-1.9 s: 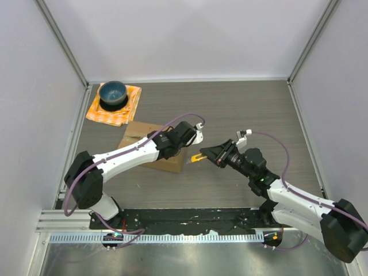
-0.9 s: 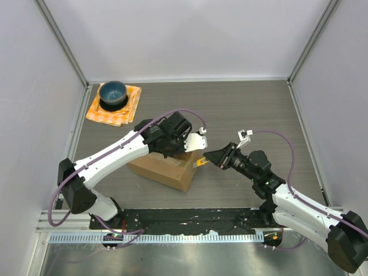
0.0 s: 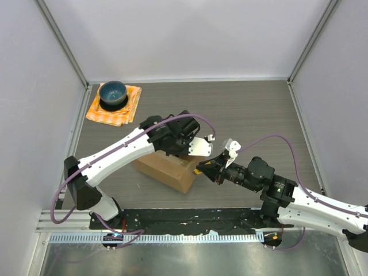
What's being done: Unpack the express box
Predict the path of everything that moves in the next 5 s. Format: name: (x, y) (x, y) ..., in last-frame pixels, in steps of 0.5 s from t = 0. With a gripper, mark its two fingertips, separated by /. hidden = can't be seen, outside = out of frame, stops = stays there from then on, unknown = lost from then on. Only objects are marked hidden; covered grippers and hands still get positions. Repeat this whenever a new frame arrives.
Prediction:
brown cardboard box: (167, 164) (166, 158) (164, 158) (166, 156) (172, 153) (178, 155) (184, 159) stops
yellow utility knife: (206, 167) (209, 170) (198, 183) (189, 185) (198, 162) (202, 145) (203, 135) (219, 140) (216, 139) (212, 138) (209, 137)
robot's left gripper: (177, 147)/(176, 148) (176, 138)/(179, 156) (145, 107)/(156, 121) (140, 109)/(151, 120) (142, 130)/(149, 141) (153, 161)/(156, 171) (162, 161)/(162, 174) (178, 151)/(176, 167) (185, 137)/(185, 155) (185, 139)/(184, 160) (183, 140)/(184, 160)
robot's right gripper: (197, 166)/(199, 163) (205, 166)/(207, 164) (188, 187)/(189, 185) (180, 183)/(182, 181) (195, 160)/(197, 159) (197, 138)/(199, 138) (203, 127)/(205, 127) (217, 135)/(220, 135) (211, 137)/(213, 137) (206, 135)/(208, 135) (202, 134)/(204, 134)

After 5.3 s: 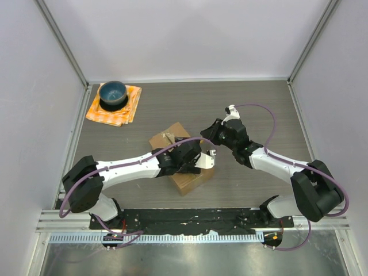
brown cardboard box: (182, 158) (181, 155) (180, 154) (179, 153) (176, 151) (167, 146) stops
yellow utility knife: (208, 136) (206, 133) (205, 132) (204, 131) (211, 128) (231, 124) (220, 138) (215, 131) (206, 124) (196, 116) (188, 113)
robot's left gripper: (183, 141)/(184, 161) (181, 134)/(183, 153) (180, 133)/(185, 150) (182, 142)/(183, 145) (182, 145)/(183, 147) (169, 138)/(169, 138) (170, 138)/(170, 138) (172, 141)/(172, 141) (175, 138)/(176, 141) (181, 134)/(182, 138) (180, 130)/(183, 139)
robot's right gripper: (202, 133)/(204, 134) (200, 131)/(202, 131) (199, 130)/(201, 130) (197, 129)/(199, 129) (200, 128)/(202, 128) (230, 119)/(231, 120) (216, 135)/(218, 136) (212, 126)/(213, 128) (212, 122)/(213, 123) (199, 103)/(200, 105) (183, 108)/(184, 109)

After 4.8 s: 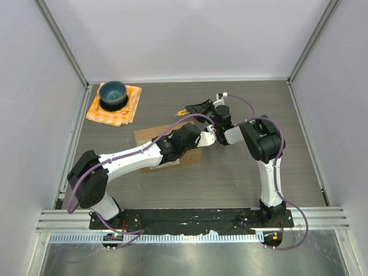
brown cardboard box: (168, 147) (166, 148) (164, 150) (164, 150) (165, 150) (165, 152) (162, 150) (161, 149) (160, 148) (155, 146) (154, 147)
yellow utility knife: (189, 111) (186, 116) (184, 120) (183, 119) (183, 119) (183, 121) (184, 121) (189, 124) (200, 129) (210, 129) (207, 132)
robot's left gripper: (181, 131)/(184, 139) (179, 126)/(183, 135) (177, 129)/(181, 141) (173, 126)/(181, 145) (175, 125)/(181, 144) (175, 128)/(182, 147) (176, 131)/(180, 143) (176, 137)/(177, 138) (178, 137)/(178, 138) (171, 134)/(171, 136) (170, 135)/(171, 137)
robot's right gripper: (187, 108)/(187, 109) (179, 114)/(180, 115) (179, 117)/(180, 118) (180, 117)/(180, 118) (180, 118)/(180, 118) (179, 119)/(180, 120) (180, 119)/(180, 120) (183, 121)/(184, 122) (196, 127)/(197, 128) (209, 126)/(210, 127) (202, 132)/(203, 133)

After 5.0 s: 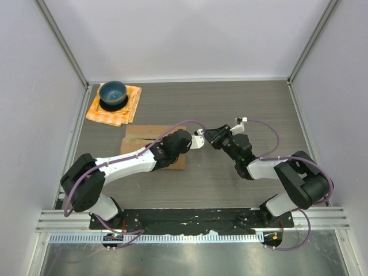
brown cardboard box: (154, 147) (153, 148) (153, 150) (161, 154) (164, 159) (165, 161) (170, 176) (172, 183) (173, 185) stops
yellow utility knife: (207, 132) (204, 133) (206, 135) (213, 140) (219, 146) (216, 144) (225, 148) (224, 153) (213, 159) (202, 164) (194, 167)
robot's left gripper: (171, 136)/(171, 137) (170, 137)/(171, 138) (170, 137)/(170, 139) (178, 138)/(178, 139) (181, 144)/(181, 145) (182, 145)/(182, 146) (189, 147)/(189, 148) (183, 171)/(183, 172) (187, 175)/(187, 176) (180, 170)/(180, 171) (180, 166)/(180, 167)
robot's right gripper: (201, 131)/(202, 132) (196, 128)/(197, 129) (194, 130)/(195, 131) (208, 137)/(209, 136) (212, 144)/(214, 143) (209, 141)/(210, 140) (218, 146)/(219, 143) (219, 155)/(219, 151) (203, 168)/(203, 164) (195, 169)/(195, 165) (187, 171)/(186, 167)

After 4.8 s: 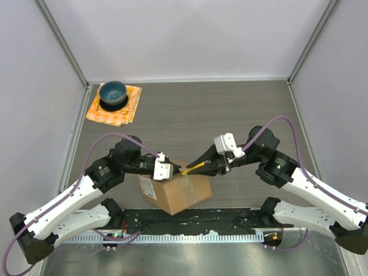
yellow utility knife: (194, 167) (194, 167) (197, 167) (195, 166) (195, 166) (195, 166) (196, 166) (195, 166) (194, 166) (189, 164) (183, 164)
robot's left gripper: (180, 167)/(180, 168) (180, 166)/(180, 166) (180, 165)/(180, 166) (180, 166)/(180, 166) (180, 166)/(180, 166) (180, 165)/(180, 166) (180, 165)/(180, 166) (180, 165)/(180, 166) (181, 166)/(181, 166) (180, 163)/(180, 163) (175, 159)/(175, 159)
robot's right gripper: (188, 171)/(187, 167) (187, 170)/(187, 166) (190, 171)/(189, 167) (188, 169)/(187, 165) (187, 169)/(186, 165) (190, 168)/(189, 164) (189, 169)/(188, 165) (188, 169)/(187, 165) (187, 169)/(187, 165) (180, 167)/(179, 163) (175, 163)/(174, 159)

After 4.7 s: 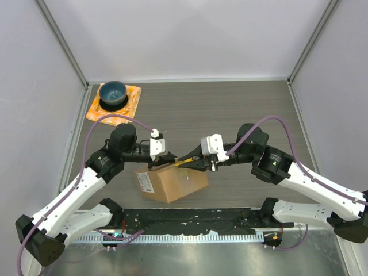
brown cardboard box: (171, 180) (170, 183) (168, 186) (170, 176) (166, 173) (165, 180) (157, 172) (160, 168) (164, 165) (167, 162) (170, 160)
yellow utility knife: (186, 162) (181, 167) (177, 172) (177, 174) (185, 184) (198, 180) (216, 165) (222, 157) (228, 150) (233, 147) (235, 152)
robot's left gripper: (177, 159)/(177, 160) (175, 164)/(175, 165) (174, 172)/(174, 172) (174, 167)/(174, 167) (174, 165)/(174, 166) (173, 165)/(173, 165) (169, 160)/(169, 161) (168, 150)/(168, 151) (176, 144)/(176, 144) (180, 143)/(181, 143) (182, 141)/(182, 141)
robot's right gripper: (177, 164)/(177, 160) (172, 166)/(171, 162) (168, 176)/(167, 172) (167, 179)/(167, 175) (178, 190)/(177, 186) (188, 183)/(188, 179) (204, 165)/(206, 162) (224, 128)/(226, 128) (228, 134)/(229, 135) (229, 135)/(240, 145) (240, 130)/(256, 139)

